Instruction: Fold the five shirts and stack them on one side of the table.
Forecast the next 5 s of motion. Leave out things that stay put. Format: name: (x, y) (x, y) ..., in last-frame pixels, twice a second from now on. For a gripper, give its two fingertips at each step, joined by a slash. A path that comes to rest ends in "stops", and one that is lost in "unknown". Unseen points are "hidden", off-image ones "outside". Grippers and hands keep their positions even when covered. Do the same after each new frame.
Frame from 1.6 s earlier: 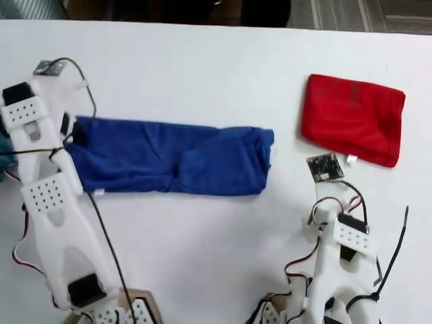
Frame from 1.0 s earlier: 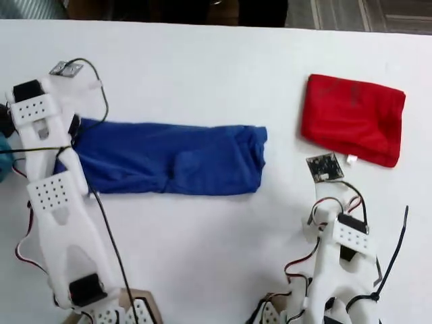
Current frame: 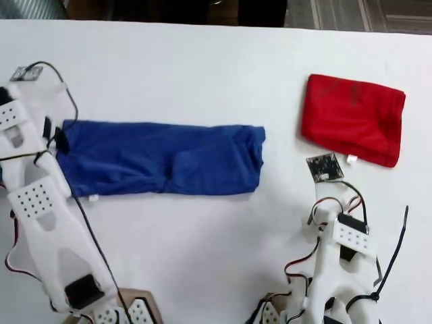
blue shirt: (159, 159) (156, 159) (153, 159) (162, 158) (181, 156) (201, 156) (205, 157) stops
left gripper: (65, 151)/(49, 155) (61, 149)/(51, 152) (58, 147)/(52, 150) (95, 135)/(89, 136) (166, 126)/(161, 124) (229, 144)/(223, 140) (238, 150)/(233, 146) (238, 142)/(217, 131) (110, 112)/(88, 111) (84, 209)/(71, 210) (86, 232)/(76, 234)
right gripper: (316, 230)/(324, 229) (316, 230)/(324, 229) (316, 230)/(324, 229) (318, 230)/(326, 230) (322, 230)/(330, 230) (326, 230)/(334, 231) (326, 230)/(334, 231) (326, 230)/(334, 231) (321, 221)/(329, 221) (233, 157)/(242, 152) (169, 142)/(180, 134)

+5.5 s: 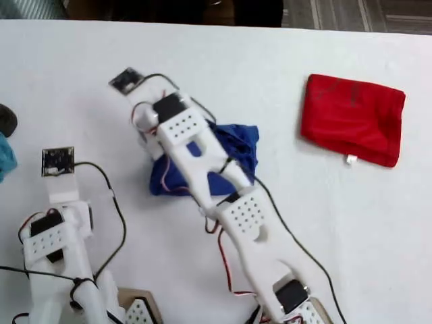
right gripper: (167, 149)/(176, 142) (205, 138)/(210, 135) (207, 136)/(212, 132) (209, 133)/(214, 130) (213, 150)/(219, 147) (228, 155)/(234, 152) (231, 168)/(241, 162) (225, 160)/(238, 152) (222, 159)/(232, 153) (213, 160)/(224, 154) (219, 156)/(232, 149)

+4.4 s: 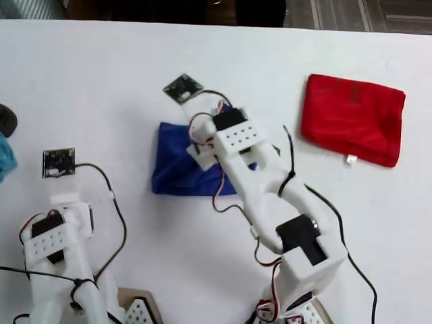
right gripper: (211, 161)/(222, 155) (218, 156)/(230, 150) (225, 152)/(238, 145) (230, 148)/(244, 141) (230, 147)/(241, 142) (229, 146)/(237, 142) (230, 147)/(236, 144) (234, 155)/(240, 152) (238, 163)/(244, 160) (236, 165)/(246, 161) (232, 167)/(245, 160)

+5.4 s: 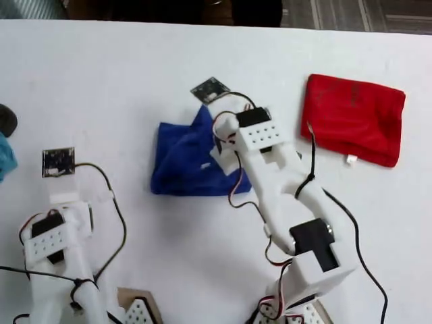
right gripper: (231, 167)/(245, 160) (232, 168)/(240, 164) (239, 164)/(249, 160) (247, 160)/(257, 157) (237, 160)/(251, 155) (231, 162)/(245, 156) (226, 165)/(237, 159) (232, 160)/(239, 157) (245, 171)/(251, 168) (254, 182)/(261, 179) (244, 182)/(253, 178)

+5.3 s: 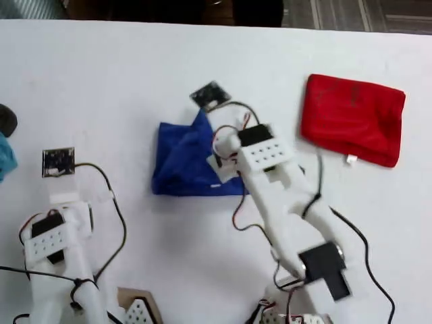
right gripper: (227, 176)/(239, 171) (230, 190)/(237, 187) (226, 178)/(234, 174) (226, 188)/(233, 184) (225, 162)/(235, 157) (209, 136)/(225, 129) (202, 132)/(219, 124) (204, 133)/(220, 125) (210, 140)/(222, 134) (211, 142)/(222, 136) (213, 140)/(225, 133)

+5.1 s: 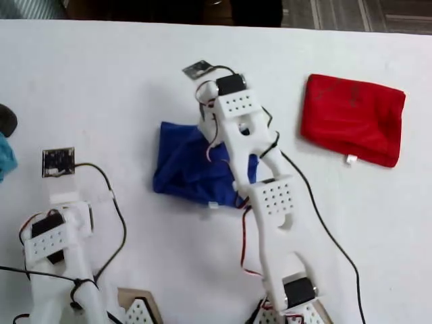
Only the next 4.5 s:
left gripper: (86, 232)/(76, 234) (86, 232)/(76, 234) (86, 232)/(76, 234) (86, 232)/(76, 234) (86, 232)/(76, 234) (86, 232)/(76, 234) (88, 225)/(78, 227) (97, 205)/(85, 205) (132, 143)/(115, 141) (166, 130)/(145, 128)
right gripper: (214, 139)/(226, 133) (219, 140)/(228, 135) (220, 132)/(226, 130) (230, 126)/(236, 124) (248, 148)/(254, 146) (257, 194)/(264, 191) (267, 188)/(277, 186) (271, 178)/(285, 175) (257, 183)/(274, 178) (254, 188)/(273, 184)

